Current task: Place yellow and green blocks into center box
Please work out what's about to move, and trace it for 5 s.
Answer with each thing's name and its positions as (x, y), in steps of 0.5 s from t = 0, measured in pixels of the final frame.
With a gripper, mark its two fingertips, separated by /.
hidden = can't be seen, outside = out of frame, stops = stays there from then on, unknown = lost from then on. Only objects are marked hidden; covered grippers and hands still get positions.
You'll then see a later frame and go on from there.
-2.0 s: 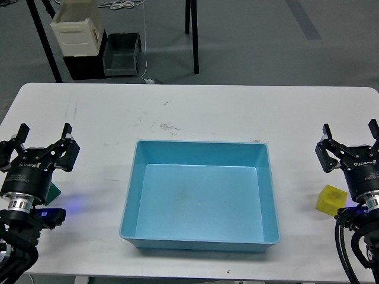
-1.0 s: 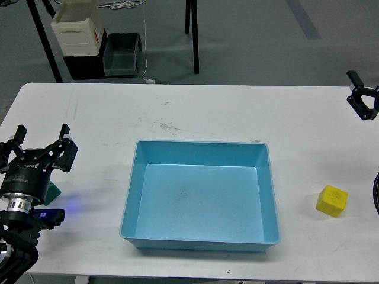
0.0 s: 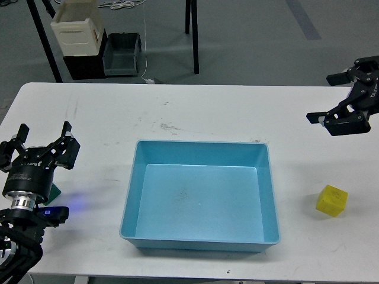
yellow block: (332, 201) (332, 201) (332, 201) (332, 201) (332, 201) (332, 200) (333, 192) (332, 107) (274, 68) (211, 126) (202, 167)
left gripper: (24, 125)/(67, 122) (22, 124)/(65, 121) (23, 126)/(66, 122) (22, 127)/(64, 123) (19, 129)/(62, 125) (17, 131)/(60, 127) (17, 130)/(59, 126) (16, 130)/(58, 125) (12, 128)/(54, 123) (5, 126)/(49, 121) (2, 117)/(41, 111)
right gripper: (307, 117)/(327, 79) (338, 175)/(356, 141) (338, 192)/(355, 161) (333, 199)/(347, 169) (328, 206)/(340, 177) (323, 211)/(334, 184) (324, 200)/(337, 179) (320, 117)/(338, 94) (262, 81)/(279, 53) (205, 139)/(213, 110) (198, 177)/(202, 147)

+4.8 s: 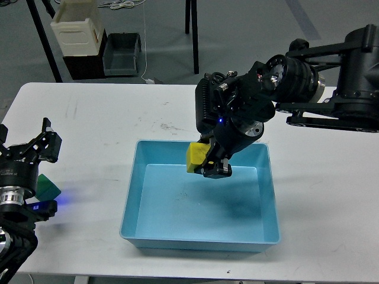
yellow block: (199, 158) (207, 182) (211, 195) stops
left gripper: (2, 125)/(46, 118) (1, 103)/(32, 98) (0, 92)/(24, 88) outside outside outside (52, 75)/(75, 92) (67, 120)/(88, 142) (63, 156)/(82, 182) (39, 160)/(58, 186) (32, 163)/(52, 189)
right gripper: (195, 171)/(200, 143) (205, 188)/(206, 155) (181, 165)/(189, 132) (132, 83)/(153, 60) (156, 13)/(187, 7) (249, 12)/(291, 0) (324, 46)/(360, 19) (358, 93)/(378, 73) (367, 122)/(378, 113) (366, 129)/(378, 122) (364, 131)/(378, 125)

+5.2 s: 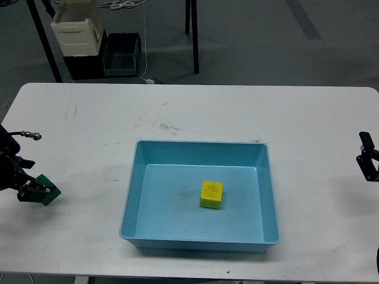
green block: (44, 189) (44, 189) (44, 189) (44, 172) (74, 109) (151, 140) (169, 164) (172, 180) (176, 185) stops
left gripper: (35, 163)/(55, 189) (41, 173)/(60, 197) (47, 176)/(63, 194) (48, 160)/(63, 176) (76, 93)/(94, 113) (159, 125)/(167, 151) (176, 148)/(182, 173) (174, 156)/(182, 183) (172, 131)/(185, 164) (136, 43)/(153, 79) (87, 32)/(125, 68)
right gripper: (363, 133)/(378, 126) (364, 135)/(378, 129) (366, 137)/(378, 131) (367, 138)/(378, 132) (367, 139)/(378, 133) (366, 140)/(378, 133) (365, 139)/(378, 132) (364, 137)/(378, 131) (358, 130)/(378, 123) (335, 110)/(378, 103) (328, 108)/(378, 102)

